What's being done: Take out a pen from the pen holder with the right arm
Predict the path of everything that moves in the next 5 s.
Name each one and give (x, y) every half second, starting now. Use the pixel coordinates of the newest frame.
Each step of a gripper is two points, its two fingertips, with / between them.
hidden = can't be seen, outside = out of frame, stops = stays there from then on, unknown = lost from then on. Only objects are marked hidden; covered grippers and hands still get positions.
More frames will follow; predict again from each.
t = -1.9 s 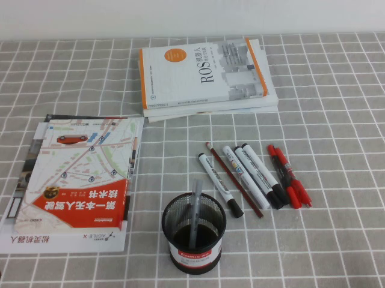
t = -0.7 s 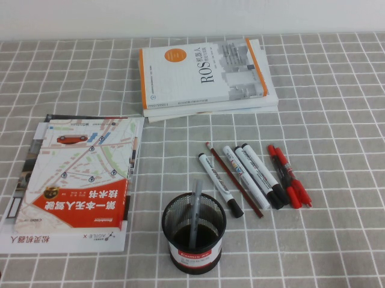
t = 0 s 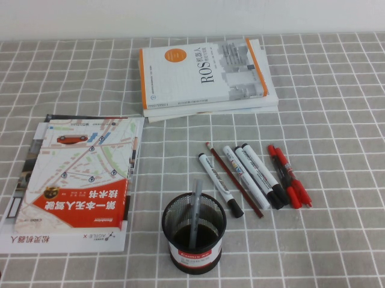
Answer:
grey translucent pen: (195, 215) (195, 215) (195, 215) (195, 215) (195, 215) (195, 215) (195, 215) (197, 215) (200, 216) (199, 211) (211, 189)
black robot gripper: outside outside outside (206, 207)/(209, 199) (173, 188)/(188, 166) (191, 173)/(207, 153) (183, 188)/(198, 169) (182, 188)/(192, 174) (181, 188)/(186, 180) (184, 175)/(187, 162) (189, 139)/(189, 129)

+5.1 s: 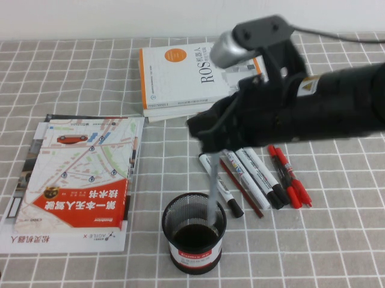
grey translucent pen: (214, 184) (272, 169) (242, 174) (234, 175) (231, 175) (227, 175) (227, 178) stops
black robot gripper: (191, 131)/(189, 122) (235, 128)/(230, 118) (202, 139)/(197, 131) (194, 142)/(189, 134) (193, 143)/(187, 134) (192, 145)/(185, 135) (205, 148)/(195, 137) (255, 154)/(248, 144) (341, 183)/(335, 170) (367, 207)/(360, 194) outside

